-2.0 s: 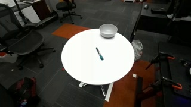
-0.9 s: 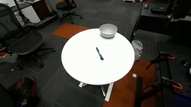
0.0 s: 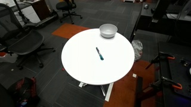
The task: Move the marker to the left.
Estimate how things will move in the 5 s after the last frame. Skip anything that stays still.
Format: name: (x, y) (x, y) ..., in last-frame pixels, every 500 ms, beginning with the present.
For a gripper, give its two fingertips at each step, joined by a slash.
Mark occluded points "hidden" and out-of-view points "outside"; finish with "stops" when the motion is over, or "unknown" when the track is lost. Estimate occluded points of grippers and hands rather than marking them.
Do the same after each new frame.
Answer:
gripper: (155, 17)/(152, 26) (147, 17)/(140, 26) (134, 25)/(123, 33) (121, 33)/(108, 38) (113, 38)/(101, 41) (110, 43)/(98, 47) (109, 46)/(98, 50) (107, 47)/(96, 51) (105, 50)/(95, 53) (104, 51)/(95, 54) (101, 53)/(97, 55)

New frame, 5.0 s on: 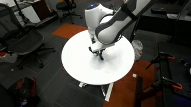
teal marker: (100, 53) (98, 51) (96, 49) (94, 48) (93, 51) (92, 54) (92, 55) (92, 55) (89, 55) (85, 57) (85, 62)
gripper: (101, 53)/(97, 55) (99, 53)/(97, 53) (96, 48)/(94, 48) (95, 47)/(93, 48) (96, 50)/(93, 51) (94, 55)/(92, 56) (95, 56)/(92, 56) (94, 56)/(91, 56) (91, 56)/(88, 56) (85, 57)/(83, 56) (83, 63)/(81, 62)

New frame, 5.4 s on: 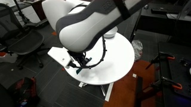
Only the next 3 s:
teal marker: (84, 66) (86, 66) (87, 69) (87, 70) (86, 70) (89, 71) (86, 70)
gripper: (84, 67)/(82, 66) (86, 68)/(84, 67) (87, 68)/(85, 67) (89, 70)/(82, 66) (88, 62)/(77, 58) (96, 49)/(82, 48) (106, 40)/(90, 41)

